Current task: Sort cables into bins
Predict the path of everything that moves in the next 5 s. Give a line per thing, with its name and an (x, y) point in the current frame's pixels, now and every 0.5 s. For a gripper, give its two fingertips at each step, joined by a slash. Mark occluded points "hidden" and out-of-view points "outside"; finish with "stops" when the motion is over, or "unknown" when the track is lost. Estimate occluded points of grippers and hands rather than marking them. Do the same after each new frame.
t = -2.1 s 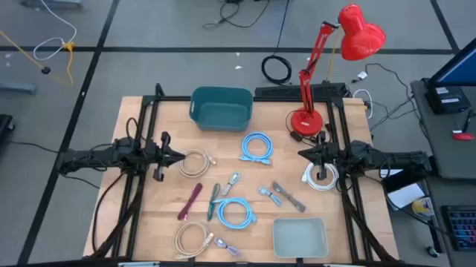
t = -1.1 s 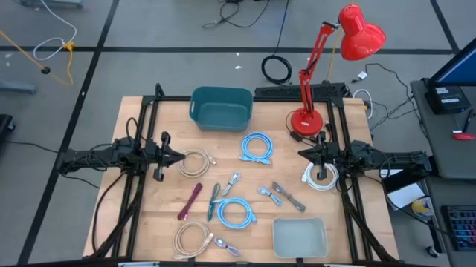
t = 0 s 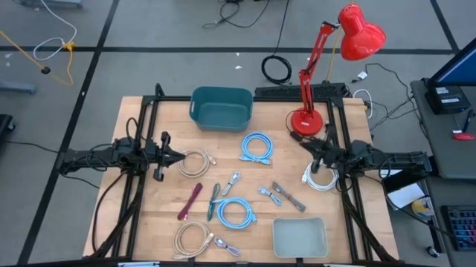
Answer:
robot's left gripper: (186, 157)/(185, 158) (183, 139)/(183, 140) (132, 107)/(131, 108) (152, 121)/(150, 122) (190, 141)/(190, 142) (181, 129)/(182, 130) (182, 144)/(183, 145) (188, 147)/(188, 148) (189, 149)/(190, 150) (189, 153)/(189, 154) (189, 156)/(189, 157)
robot's right gripper: (298, 147)/(298, 147) (319, 135)/(319, 135) (334, 111)/(334, 111) (332, 111)/(332, 111) (320, 123)/(320, 123) (294, 127)/(294, 127) (274, 141)/(274, 141) (269, 150)/(272, 147) (263, 141)/(267, 135) stops

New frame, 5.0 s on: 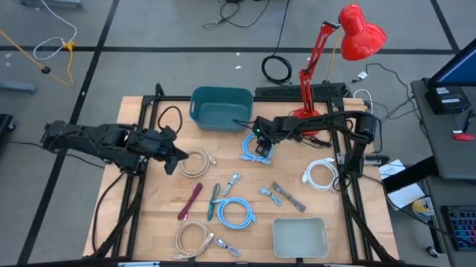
coiled blue cable: (257, 148) (256, 148) (256, 148) (255, 149) (254, 151) (254, 151) (256, 152) (258, 153) (254, 148) (242, 133) (228, 121)
robot's left gripper: (189, 156)/(189, 157) (188, 157)/(189, 158) (189, 157)/(190, 158) (190, 156)/(191, 157) (191, 157)/(191, 158) (190, 159)/(191, 160) (190, 158)/(191, 159) (191, 156)/(191, 157) (192, 154)/(193, 155) (186, 147)/(187, 148) (187, 146)/(187, 147)
robot's right gripper: (262, 143)/(266, 137) (259, 144)/(263, 139) (265, 145)/(266, 144) (269, 148)/(269, 147) (268, 152)/(272, 147) (271, 149)/(272, 148) (273, 148)/(273, 148) (273, 146)/(273, 146) (257, 137)/(257, 136) (253, 121)/(253, 121) (241, 112)/(241, 112)

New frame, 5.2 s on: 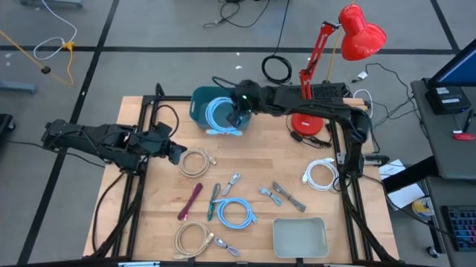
coiled blue cable: (222, 116) (224, 109) (225, 106) (227, 113) (231, 117) (233, 122) stops
robot's right gripper: (232, 103)/(232, 103) (231, 98)/(232, 98) (232, 92)/(232, 92) (231, 101)/(231, 100) (237, 108)/(237, 108) (237, 110)/(238, 108) (231, 104)/(235, 99) (226, 89)/(229, 84) (236, 145)/(234, 141) (264, 187)/(263, 185) (278, 180)/(278, 180)

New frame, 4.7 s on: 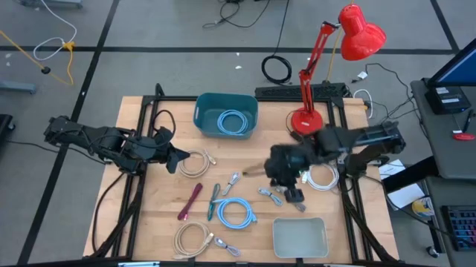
bundled maroon cable: (190, 202) (190, 202) (190, 202) (190, 202) (190, 202) (190, 202) (190, 202) (194, 197) (199, 192) (205, 186) (220, 174)
robot's left gripper: (190, 154)/(191, 155) (190, 154)/(191, 155) (194, 161)/(195, 161) (193, 170)/(193, 171) (195, 171)/(196, 172) (185, 181)/(186, 182) (179, 206)/(183, 211) (183, 212)/(190, 217) (188, 211)/(191, 212) (202, 200)/(203, 201) (227, 193)/(227, 194)
robot's right gripper: (272, 185)/(272, 185) (282, 183)/(282, 182) (290, 183)/(290, 182) (295, 191)/(295, 191) (292, 192)/(294, 188) (292, 193)/(295, 187) (290, 191)/(293, 185) (284, 189)/(286, 183) (273, 188)/(275, 183) (259, 190)/(261, 185) (245, 167)/(246, 165)

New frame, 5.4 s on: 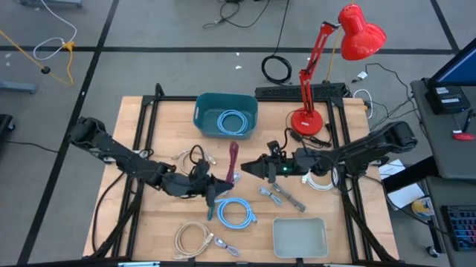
bundled maroon cable: (232, 165) (233, 163) (232, 163) (232, 162) (234, 169) (249, 181) (284, 205) (304, 222) (309, 231) hidden hidden
robot's left gripper: (233, 184)/(234, 185) (235, 182)/(235, 182) (235, 181)/(235, 181) (235, 180)/(236, 181) (235, 191)/(235, 193) (225, 208)/(224, 210) (222, 206)/(221, 209) (223, 201)/(223, 204) (220, 210)/(220, 212) (214, 220)/(214, 223) (212, 221)/(212, 224)
robot's right gripper: (241, 168)/(240, 166) (236, 168)/(236, 166) (233, 160)/(233, 158) (230, 165)/(230, 162) (230, 168)/(230, 167) (244, 184)/(244, 184) (289, 209)/(289, 208) (305, 225)/(304, 224) (308, 234)/(308, 233) (307, 234)/(307, 233) (306, 229)/(306, 228)

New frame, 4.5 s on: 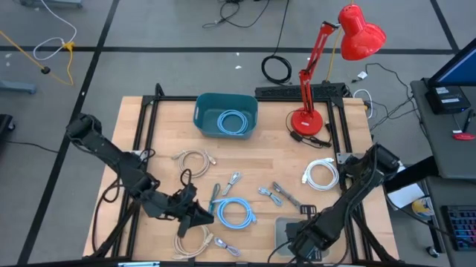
robot's left gripper: (214, 220)/(214, 223) (212, 221)/(212, 224) (212, 222)/(211, 225) (210, 224)/(210, 227) (212, 220)/(212, 224) (224, 196)/(224, 198) (235, 159)/(235, 161) (217, 132)/(218, 134) (195, 139)/(198, 140) (178, 143)/(181, 144) (180, 147)/(184, 153)
robot's right gripper: (307, 234)/(307, 233) (306, 229)/(306, 228) (305, 226)/(305, 224) (303, 232)/(303, 226) (275, 226)/(275, 220) (266, 202)/(265, 194) (263, 157)/(263, 150) (258, 130)/(259, 126) (259, 149)/(261, 144) (260, 154)/(261, 150) (259, 154)/(261, 150)

